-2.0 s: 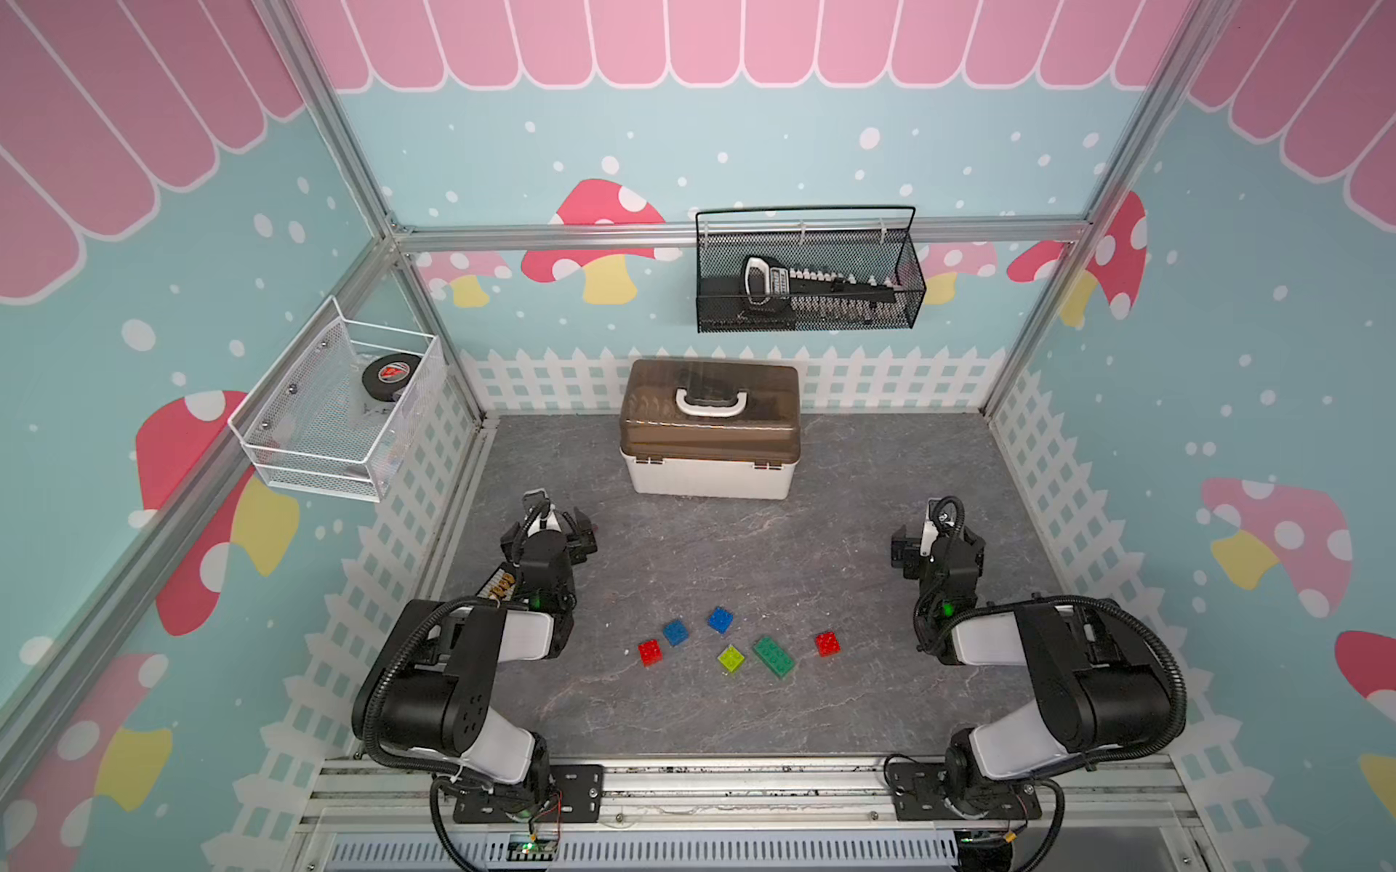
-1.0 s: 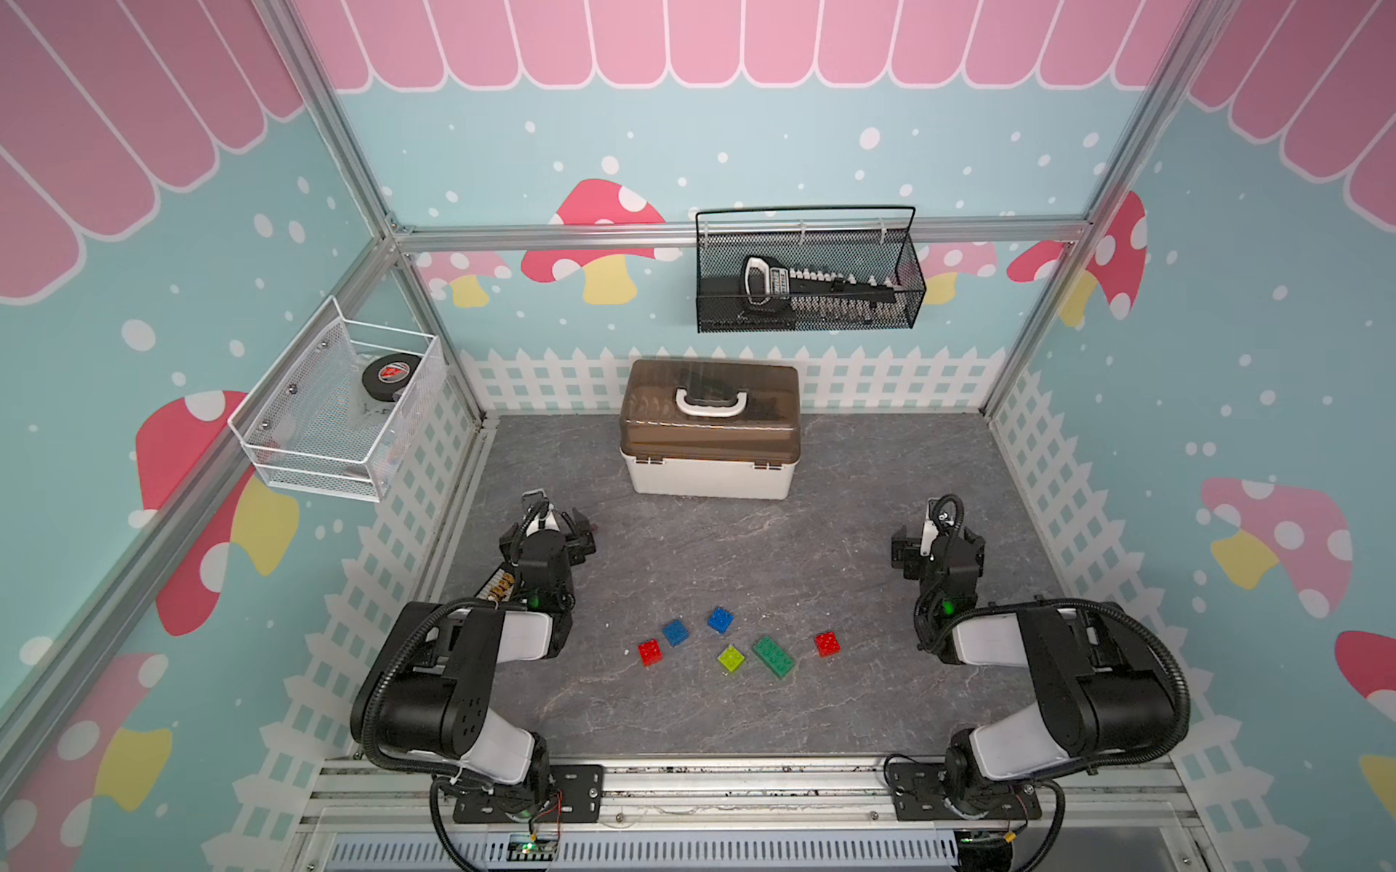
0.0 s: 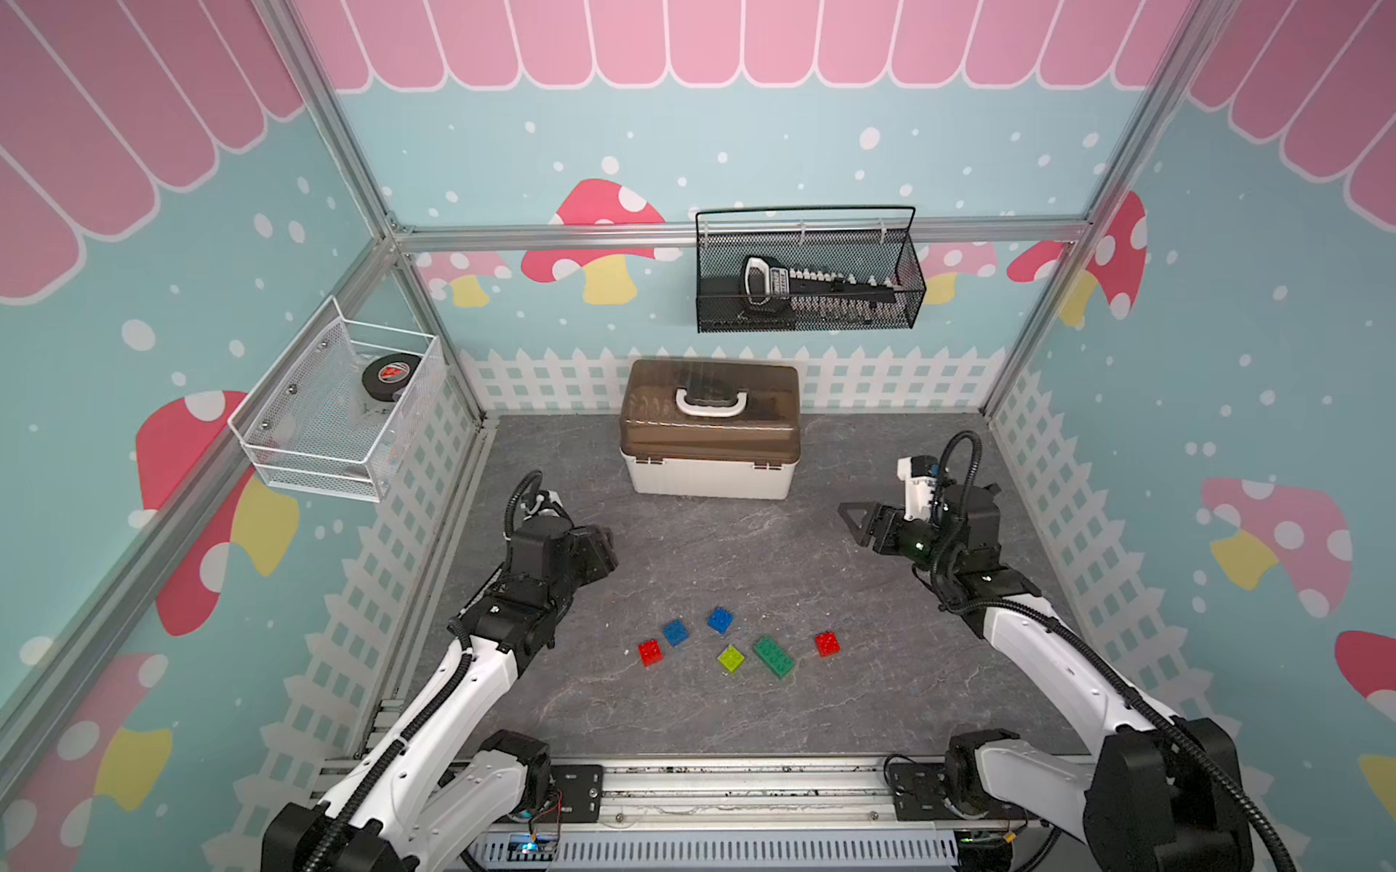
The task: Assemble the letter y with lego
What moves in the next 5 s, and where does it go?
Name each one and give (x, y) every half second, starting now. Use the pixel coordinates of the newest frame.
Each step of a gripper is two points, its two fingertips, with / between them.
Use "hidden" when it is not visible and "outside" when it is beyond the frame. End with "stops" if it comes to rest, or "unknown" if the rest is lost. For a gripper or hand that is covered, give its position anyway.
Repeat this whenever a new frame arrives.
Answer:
robot's left gripper: (574, 547)/(609, 533) (630, 617)/(652, 610) (654, 666)/(676, 660) (666, 657)/(685, 652) (665, 635)/(680, 632) (660, 623)/(683, 618) (653, 618)/(674, 612) (666, 616)/(686, 609) (691, 592)/(717, 584) (701, 585)/(723, 579) (704, 609)/(726, 605)
robot's right gripper: (841, 506)/(868, 511) (772, 589)/(800, 577) (742, 623)/(768, 600) (732, 621)/(757, 598) (730, 623)/(754, 600) (714, 627)/(737, 604) (716, 628)/(730, 613) (732, 621)/(745, 609) (754, 614)/(767, 602) stops

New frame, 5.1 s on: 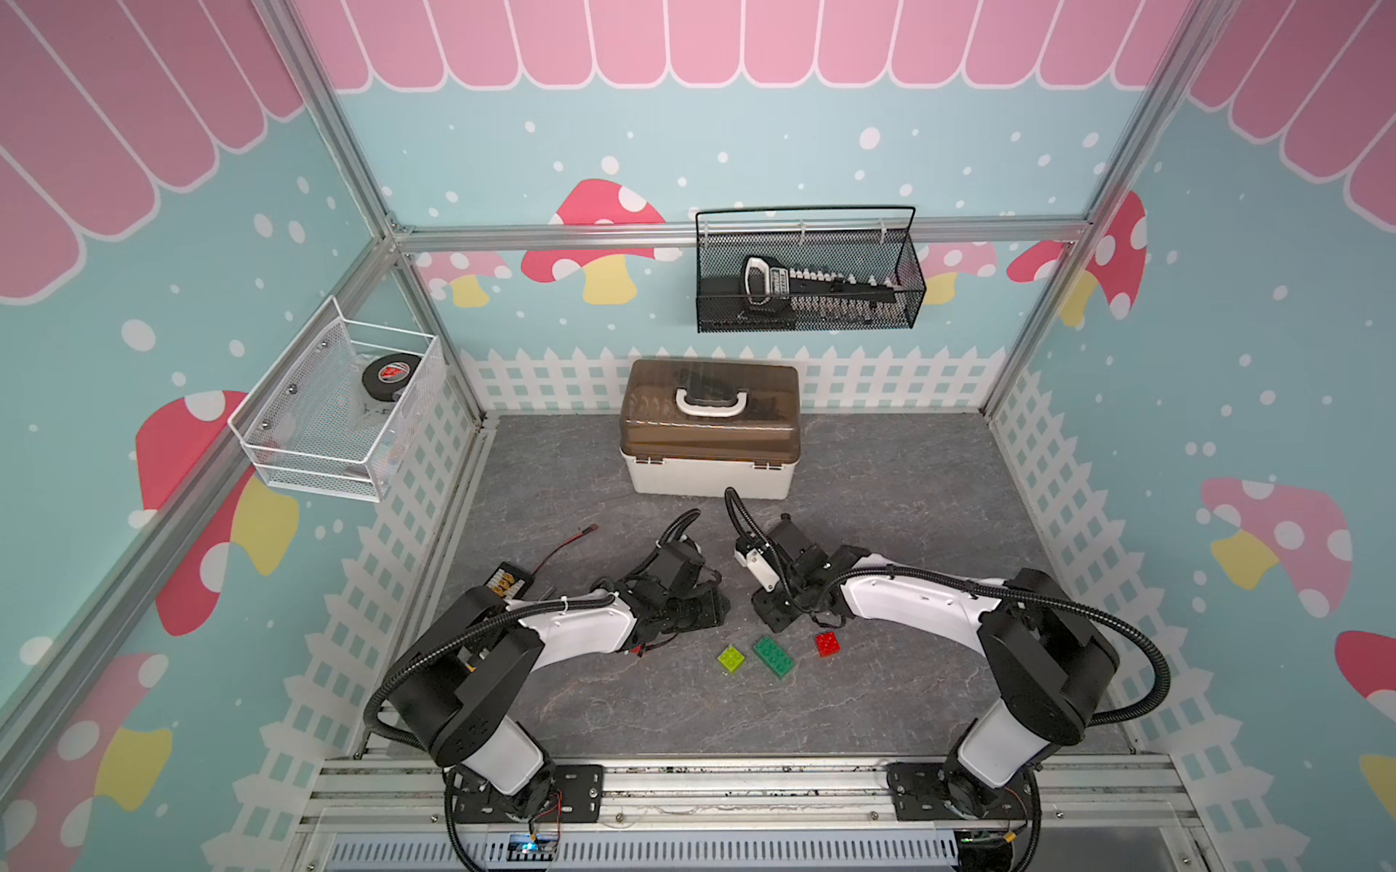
robot's left gripper: (708, 610)/(729, 606) (724, 606)/(747, 603) (672, 602)/(697, 594) (664, 610)/(689, 601) (661, 616)/(685, 607) (661, 616)/(685, 607) (660, 617)/(685, 608) (661, 618)/(685, 610) (659, 617)/(683, 608) (651, 612)/(676, 603) (672, 605)/(698, 599)
robot's right gripper: (758, 610)/(771, 600) (762, 608)/(774, 599) (739, 596)/(752, 587) (738, 607)/(751, 597) (736, 605)/(749, 596) (735, 607)/(747, 597) (734, 608)/(747, 598) (735, 610)/(748, 600) (729, 601)/(741, 592) (722, 592)/(742, 577) (748, 586)/(773, 570)

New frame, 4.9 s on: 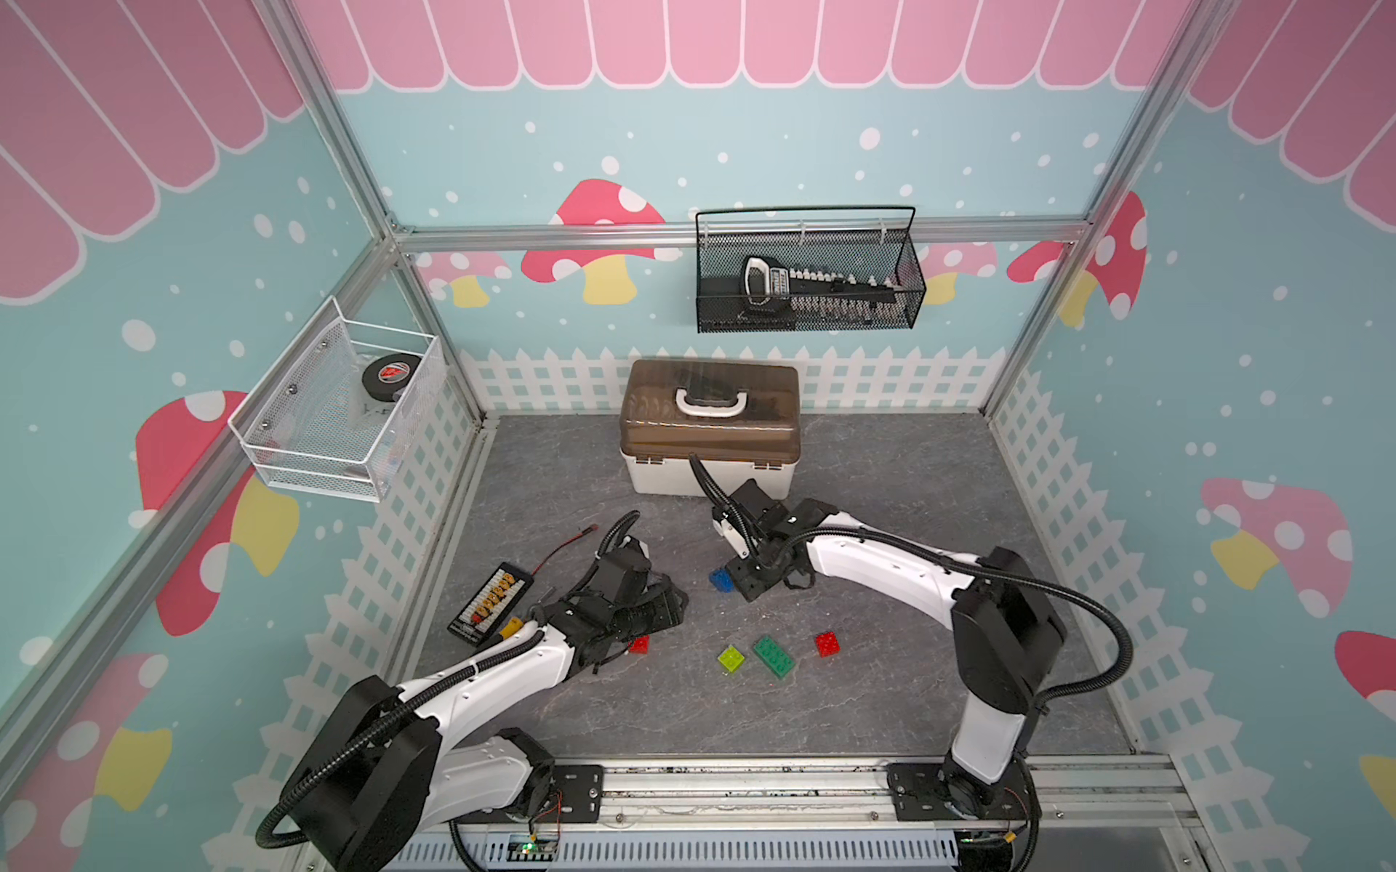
robot's left gripper: (661, 607)/(687, 599) (720, 619)/(746, 621) (723, 626)/(749, 630) (721, 625)/(747, 629) (716, 624)/(742, 628) (686, 632)/(712, 632) (681, 638)/(706, 638) stops
robot's right gripper: (738, 584)/(761, 568) (800, 618)/(832, 605) (815, 645)/(844, 635) (815, 649)/(838, 641) (815, 645)/(831, 639) (771, 616)/(785, 607) (754, 636)/(766, 625) stops

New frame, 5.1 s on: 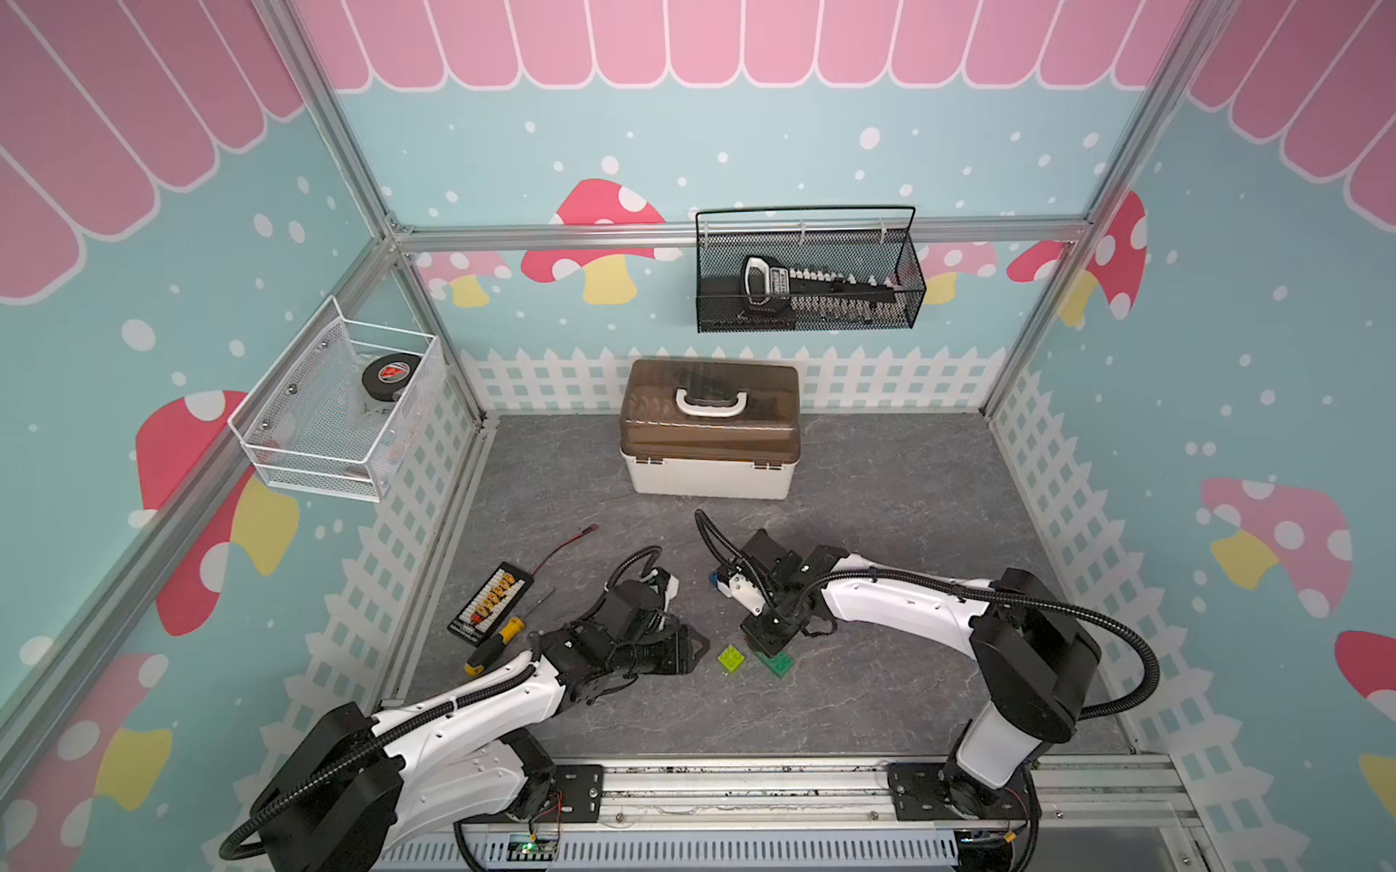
long green brick: (772, 654) (772, 654) (772, 654) (772, 654) (772, 654) (772, 654) (772, 654) (771, 654) (770, 653) (775, 642) (785, 613)
robot's right gripper: (752, 645)/(764, 634) (753, 646)/(764, 634) (753, 647)/(764, 635) (753, 647)/(765, 635) (753, 647)/(764, 634) (753, 647)/(764, 634) (754, 646)/(765, 634) (750, 647)/(761, 635) (748, 646)/(759, 634) (760, 628)/(772, 617) (766, 603)/(783, 590)

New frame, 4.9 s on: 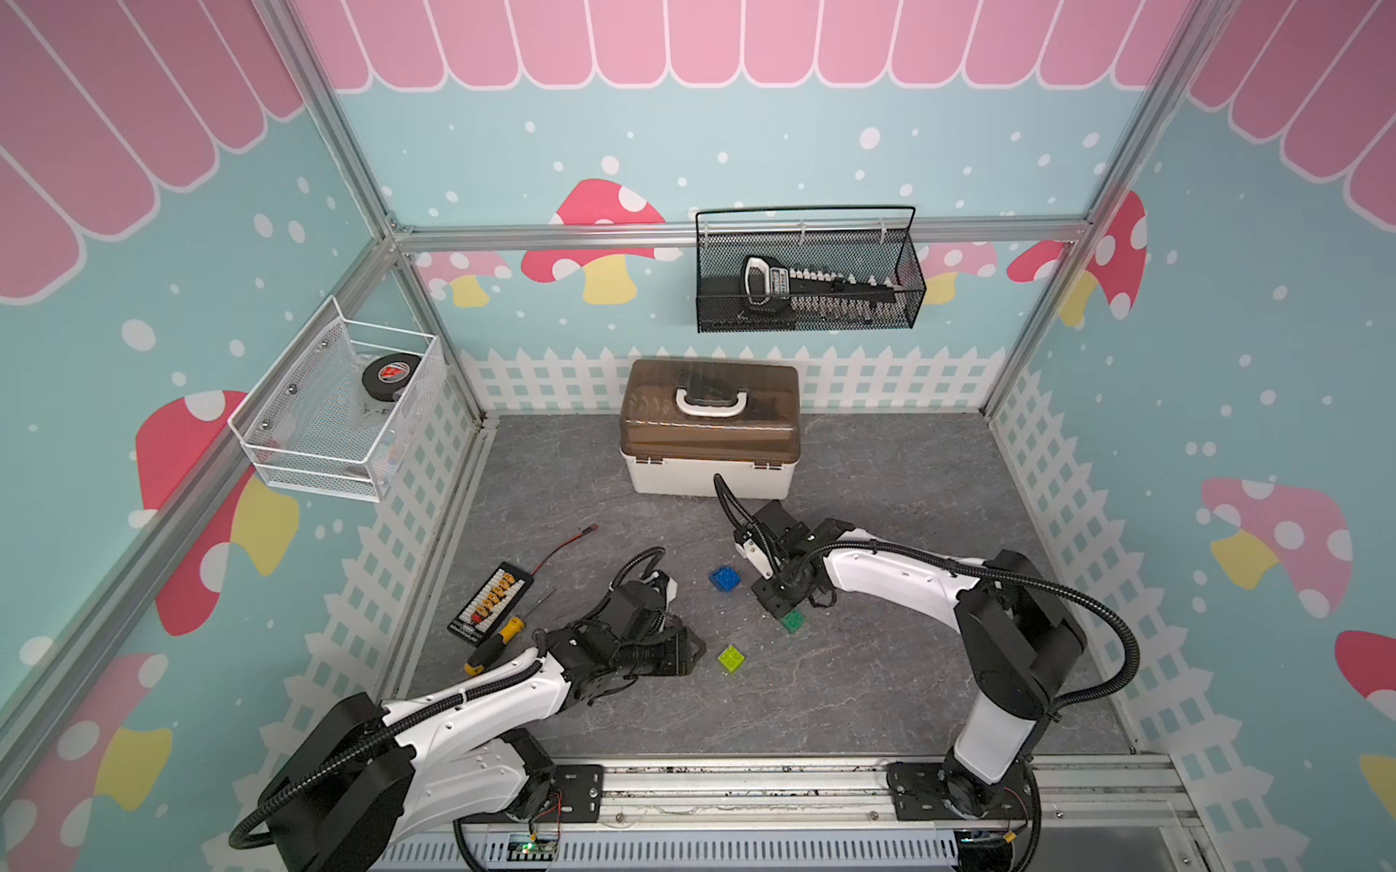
robot's right gripper: (767, 602)/(781, 590) (763, 600)/(785, 583) (739, 647)/(763, 623) (729, 675)/(750, 649) (724, 672)/(742, 651) (727, 671)/(740, 655) (733, 669)/(751, 647) (724, 665)/(742, 643) (720, 667)/(736, 646) (724, 662)/(736, 647) (761, 627)/(774, 614)

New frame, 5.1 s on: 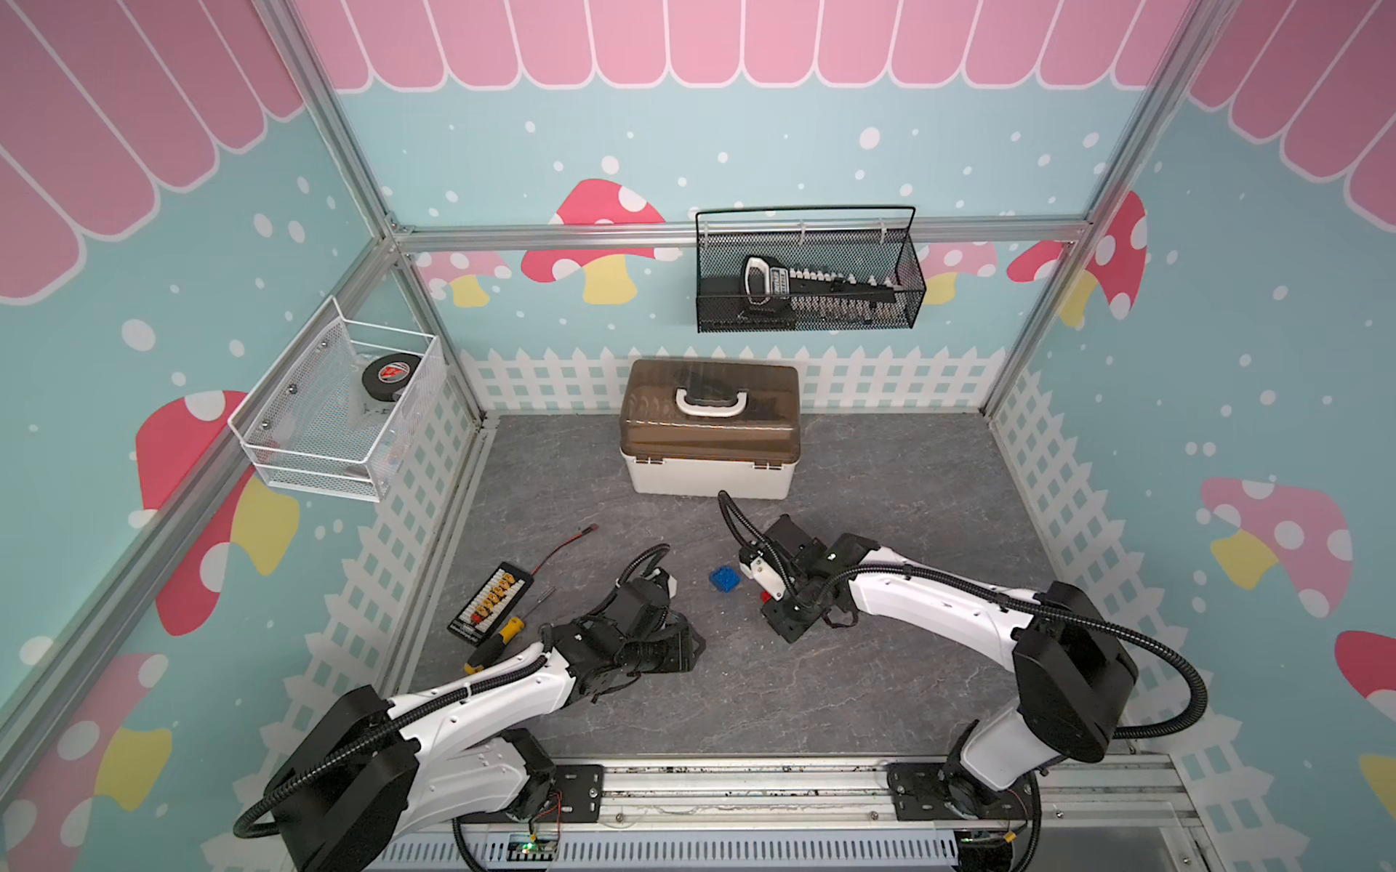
robot's left gripper: (678, 647)/(704, 646) (711, 645)/(736, 649) (712, 645)/(737, 650) (712, 645)/(737, 650) (708, 647)/(733, 651) (696, 636)/(723, 639) (632, 634)/(669, 631) (618, 650)/(650, 647) (641, 641)/(655, 639) (700, 640)/(715, 641) (712, 645)/(738, 648)
robot's right gripper: (774, 625)/(787, 613) (798, 627)/(811, 616) (793, 626)/(806, 614) (793, 626)/(805, 615) (792, 627)/(804, 617) (779, 615)/(802, 596) (780, 595)/(807, 577) (780, 590)/(808, 573) (781, 592)/(808, 576) (791, 597)/(819, 581) (790, 599)/(819, 583)

